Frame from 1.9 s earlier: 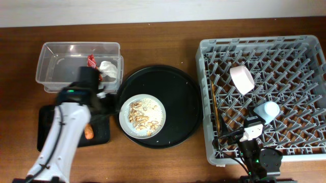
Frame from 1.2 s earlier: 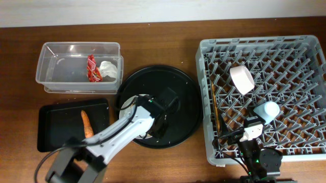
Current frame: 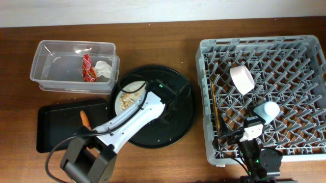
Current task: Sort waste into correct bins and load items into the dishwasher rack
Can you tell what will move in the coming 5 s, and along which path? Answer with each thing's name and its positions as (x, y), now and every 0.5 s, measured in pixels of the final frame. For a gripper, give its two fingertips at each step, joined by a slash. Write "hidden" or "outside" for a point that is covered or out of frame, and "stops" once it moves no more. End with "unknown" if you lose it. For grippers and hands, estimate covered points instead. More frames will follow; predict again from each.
grey plate: (137, 103) (116, 109) (98, 114) (87, 115) (81, 116) (69, 114) (82, 99) (133, 63) (187, 56) (213, 60) (215, 68)
rice and food scraps: (135, 102) (114, 110) (94, 118) (79, 124) (75, 130) (74, 128) stops
robot's left gripper: (157, 114)/(157, 114) (136, 112)/(136, 112) (117, 107)/(117, 107) (98, 107)/(98, 107) (83, 111)/(83, 111) (69, 113)/(69, 113) (71, 111)/(71, 111) (135, 75)/(135, 75) (203, 60)/(203, 60) (213, 66)/(213, 66) (218, 66)/(218, 66)

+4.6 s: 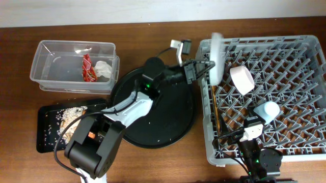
grey plate: (216, 59) (214, 71) (216, 71) stops
robot's left gripper: (216, 63)/(216, 63) (218, 69)/(218, 69) (193, 72)/(209, 73) (124, 80)/(153, 90) (92, 92)/(124, 104) (91, 109)/(121, 117) (98, 115)/(126, 122) stops

